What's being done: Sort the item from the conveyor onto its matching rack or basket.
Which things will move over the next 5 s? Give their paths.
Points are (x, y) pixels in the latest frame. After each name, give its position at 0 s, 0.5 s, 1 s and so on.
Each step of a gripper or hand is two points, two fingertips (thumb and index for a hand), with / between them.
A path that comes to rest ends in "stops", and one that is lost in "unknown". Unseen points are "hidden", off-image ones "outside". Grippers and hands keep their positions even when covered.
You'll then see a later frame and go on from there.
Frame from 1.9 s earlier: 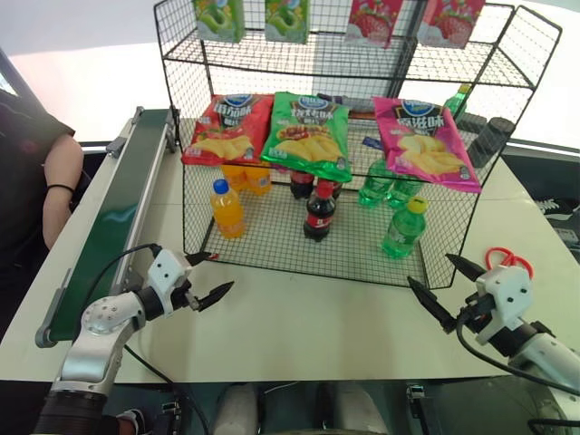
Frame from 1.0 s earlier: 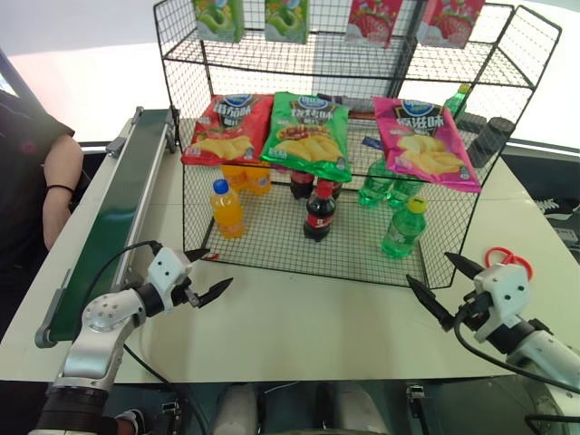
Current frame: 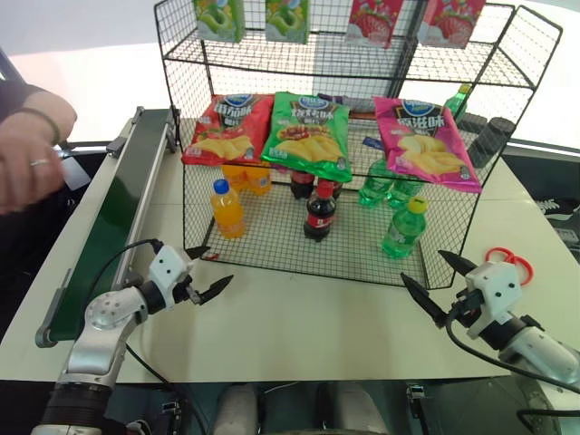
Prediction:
green soda bottle with yellow cap: (404, 229) (404, 229) (401, 230) (236, 195) (90, 98) (120, 85) (134, 98) (129, 111) (122, 125) (115, 141) (106, 158)
left gripper: (211, 247)/(234, 275) (213, 247)/(237, 275) (214, 247)/(237, 274) (215, 247)/(238, 274) (213, 245)/(237, 272) (169, 223)/(201, 238) (106, 222)/(147, 222) (82, 227)/(127, 222) (78, 229)/(123, 223) (76, 232)/(120, 226) (73, 234)/(117, 226)
right gripper: (400, 272)/(438, 250) (401, 273)/(439, 251) (400, 274)/(437, 253) (395, 272)/(433, 251) (388, 270)/(424, 248) (370, 267)/(404, 242) (318, 276)/(346, 246) (295, 282)/(320, 249) (291, 281)/(317, 247) (290, 277)/(317, 245) (288, 277)/(314, 243)
human hand: (3, 195)/(5, 212) (390, 201)/(406, 210) (406, 208)/(421, 203) (208, 153)/(231, 146) (51, 71)/(70, 58) (96, 63)/(109, 57) outside outside outside outside (49, 240)/(47, 254)

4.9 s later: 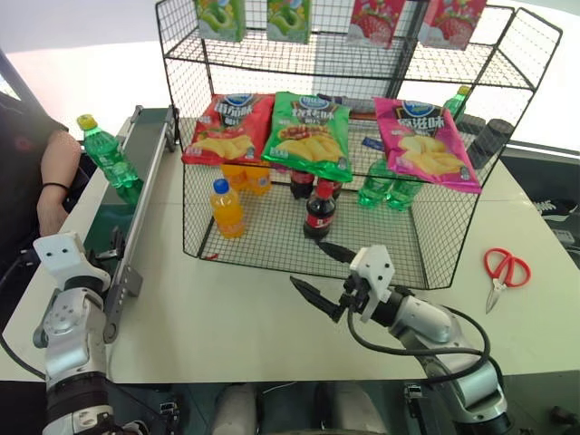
green soda bottle with yellow cap: (108, 153) (98, 177) (87, 201) (76, 217) (93, 182) (239, 220) (304, 243) (312, 251) (334, 239) (377, 233) (398, 225)
left gripper: (73, 234)/(117, 226) (73, 234)/(117, 228) (73, 233)/(117, 227) (72, 230)/(112, 223) (92, 195)/(130, 192) (229, 223)/(262, 242) (301, 242)/(312, 275) (308, 247)/(319, 283) (298, 246)/(310, 285) (291, 243)/(305, 284) (288, 241)/(305, 281)
right gripper: (289, 276)/(316, 243) (283, 282)/(307, 245) (280, 285)/(302, 246) (279, 287)/(302, 248) (281, 285)/(302, 246) (292, 274)/(314, 237) (291, 266)/(313, 232) (290, 266)/(313, 234) (313, 248)/(339, 226) (357, 235)/(388, 227) (381, 223)/(415, 223)
human hand: (49, 240)/(47, 255) (48, 239)/(45, 254) (47, 238)/(43, 253) (46, 236)/(42, 252) (47, 235)/(42, 251) (51, 239)/(42, 255) (51, 239)/(42, 255) (51, 239)/(43, 254) (52, 237)/(44, 252) (50, 238)/(40, 254) (45, 237)/(34, 252)

